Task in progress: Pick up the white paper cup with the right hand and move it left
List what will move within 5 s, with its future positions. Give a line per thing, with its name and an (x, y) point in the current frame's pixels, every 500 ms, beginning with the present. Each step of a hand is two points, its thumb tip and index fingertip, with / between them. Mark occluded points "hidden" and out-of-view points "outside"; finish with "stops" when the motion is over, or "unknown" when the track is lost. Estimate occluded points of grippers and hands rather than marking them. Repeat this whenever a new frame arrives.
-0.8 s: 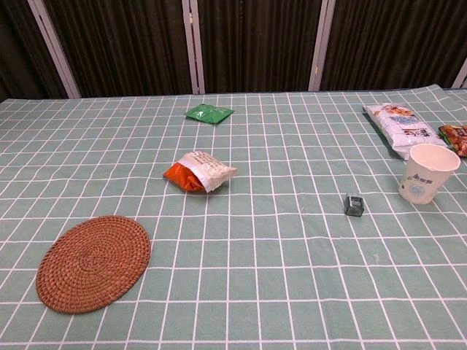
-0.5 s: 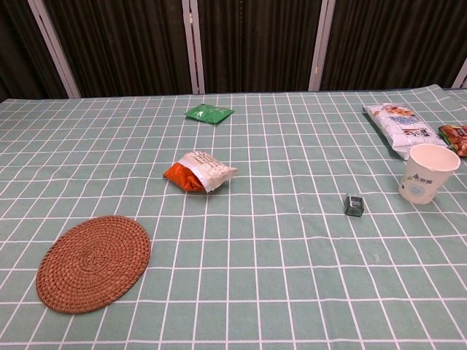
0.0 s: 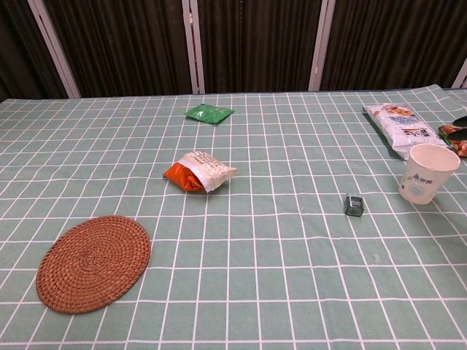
white paper cup: (428, 174) (429, 173) (437, 173) (435, 169) (416, 159) (414, 161) (416, 169) (419, 176) (421, 180) (421, 180) (413, 174)
five-fingered robot hand: (466, 166)/(447, 136) (454, 178)/(410, 159) (450, 187)/(392, 175) (444, 184)/(390, 165) (420, 174)/(378, 140) (414, 184)/(378, 135) (431, 194)/(377, 137) (442, 195)/(370, 149) (445, 198)/(372, 163) (439, 193)/(379, 168) (425, 186)/(376, 163)

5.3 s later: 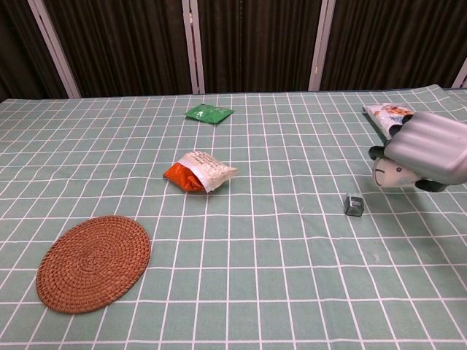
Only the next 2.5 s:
white paper cup: (405, 169) (369, 151) (340, 161) (337, 172) (347, 179) (357, 189)
five-fingered robot hand: (416, 184)/(371, 157) (368, 169)/(345, 129) (335, 177)/(322, 136) (333, 189)/(320, 139) (344, 198)/(328, 135) (349, 198)/(332, 128)

